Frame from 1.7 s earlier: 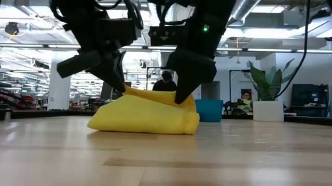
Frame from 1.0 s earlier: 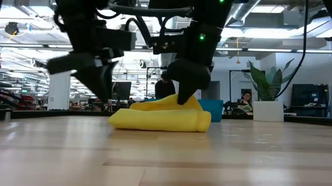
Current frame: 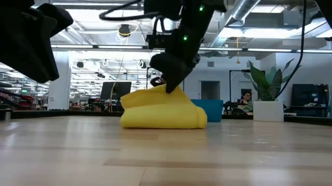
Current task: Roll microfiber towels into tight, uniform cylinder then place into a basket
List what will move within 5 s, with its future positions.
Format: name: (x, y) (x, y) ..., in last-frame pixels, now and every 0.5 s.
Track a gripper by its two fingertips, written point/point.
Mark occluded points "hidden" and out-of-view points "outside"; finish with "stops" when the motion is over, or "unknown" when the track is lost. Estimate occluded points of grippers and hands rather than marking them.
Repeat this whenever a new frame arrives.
yellow microfiber towel: (162, 110) (163, 114) (163, 118) (163, 118) (163, 118) (162, 119) (159, 119) (158, 119) (158, 120) (150, 121) (141, 121)
robot's left gripper: (55, 78)/(47, 80) (49, 80)/(41, 82) (49, 80)/(40, 82) (85, 63)/(82, 64) (126, 76)/(128, 78) (143, 107)/(145, 108) (132, 120)/(132, 122) (139, 112)/(139, 113) (137, 124)/(137, 126) (133, 128)/(132, 130) (115, 106)/(113, 109)
robot's right gripper: (168, 91)/(168, 90) (165, 96)/(167, 95) (165, 91)/(170, 89) (196, 61)/(197, 61) (209, 73)/(208, 74) (211, 80)/(210, 80) (204, 74)/(204, 75) (190, 67)/(191, 70) (175, 101)/(176, 99) (184, 127)/(184, 125) (181, 108)/(180, 109)

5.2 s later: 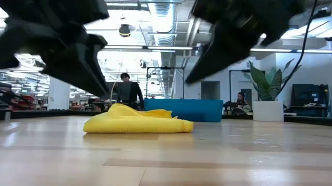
yellow microfiber towel: (137, 121) (137, 121) (137, 121) (137, 121) (137, 121) (137, 121) (135, 122) (127, 123) (115, 121) (111, 119) (111, 119)
robot's left gripper: (107, 93)/(104, 95) (96, 44)/(90, 47) (98, 71)/(93, 76) (106, 94)/(95, 104) (101, 119)/(90, 129) (103, 128)/(94, 137) (93, 135)/(90, 137) (46, 121)/(40, 119) (28, 125)/(24, 123) (25, 83)/(20, 81) (39, 73)/(34, 71)
robot's right gripper: (189, 82)/(185, 85) (212, 34)/(204, 37) (191, 97)/(186, 89) (180, 132)/(174, 114) (177, 132)/(173, 116) (175, 134)/(173, 125) (178, 136)/(177, 134) (208, 128)/(205, 129) (185, 115)/(185, 116) (172, 109)/(172, 110) (172, 111)/(172, 112)

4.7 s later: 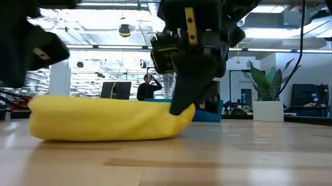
yellow microfiber towel: (110, 119) (111, 119) (112, 119) (118, 121) (124, 121) stops
robot's left gripper: (19, 86)/(14, 84) (63, 41)/(57, 39) (103, 96)/(100, 97) (101, 119)/(99, 120) (100, 142)/(98, 143) (99, 143)/(97, 144) (99, 143)/(97, 144) (99, 142)/(97, 144) (101, 127)/(100, 128) (88, 118)/(86, 120) (76, 124)/(74, 126)
robot's right gripper: (176, 113)/(177, 114) (167, 110)/(168, 111) (166, 109)/(167, 110) (168, 109)/(168, 110) (170, 99)/(175, 115) (208, 60)/(202, 72) (158, 72)/(151, 75) (160, 113)/(159, 112) (171, 126)/(171, 126) stops

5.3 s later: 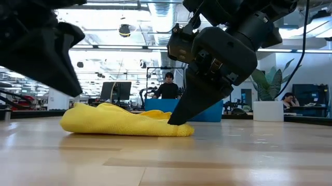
robot's left gripper: (78, 94)/(77, 95) (94, 119)/(92, 121) (84, 137)/(83, 139) (82, 139)/(80, 141) (82, 140)/(80, 141) (83, 140)/(81, 141) (83, 140)/(81, 141) (83, 140)/(81, 141) (83, 140)/(81, 141) (84, 139)/(82, 141) (81, 132)/(80, 133)
robot's right gripper: (170, 126)/(170, 126) (171, 127)/(171, 127) (172, 127)/(172, 128) (182, 98)/(182, 104) (205, 57)/(197, 61) (171, 111)/(162, 100) (179, 132)/(166, 114) (178, 115)/(166, 98) (174, 112)/(161, 97) (173, 133)/(159, 117) (166, 138)/(162, 127)

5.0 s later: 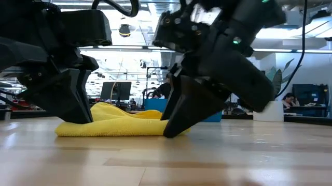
yellow microfiber towel: (122, 122) (119, 122) (116, 120) (117, 121) (121, 126) (109, 126) (113, 126) (114, 125) (113, 125) (127, 125) (135, 126)
robot's left gripper: (81, 132)/(80, 133) (87, 127)/(80, 133) (84, 97)/(67, 105) (92, 112)/(80, 124) (74, 134)/(71, 136) (17, 135)/(11, 133) outside outside (84, 92)/(78, 92) (107, 111)/(107, 111) (106, 134)/(106, 134)
robot's right gripper: (166, 138)/(162, 127) (163, 139)/(163, 139) (161, 140)/(161, 140) (160, 140)/(160, 140) (173, 145)/(173, 146) (191, 120)/(191, 124) (183, 125)/(184, 128) (178, 122)/(180, 126) (178, 122)/(180, 125) (185, 119)/(186, 123) (185, 114)/(187, 122)

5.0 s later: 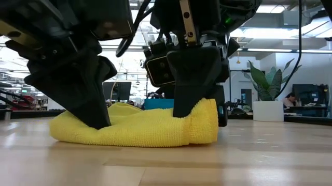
yellow microfiber towel: (135, 126) (137, 124) (145, 123) (156, 122) (168, 121) (167, 122) (166, 122) (163, 121) stops
robot's left gripper: (106, 134)/(106, 134) (101, 142)/(101, 142) (111, 139)/(111, 139) (137, 133)/(137, 133) (141, 133)/(141, 133) (143, 132)/(143, 132) (144, 110)/(144, 110) (130, 85)/(130, 85) (133, 94)/(122, 104) (130, 114)/(119, 124) (136, 105)/(123, 115)
robot's right gripper: (185, 114)/(187, 122) (198, 98)/(202, 132) (225, 61)/(215, 85) (226, 78)/(211, 71) (212, 122)/(198, 103) (209, 138)/(200, 121) (207, 145)/(205, 141) (203, 145)/(202, 141) stops

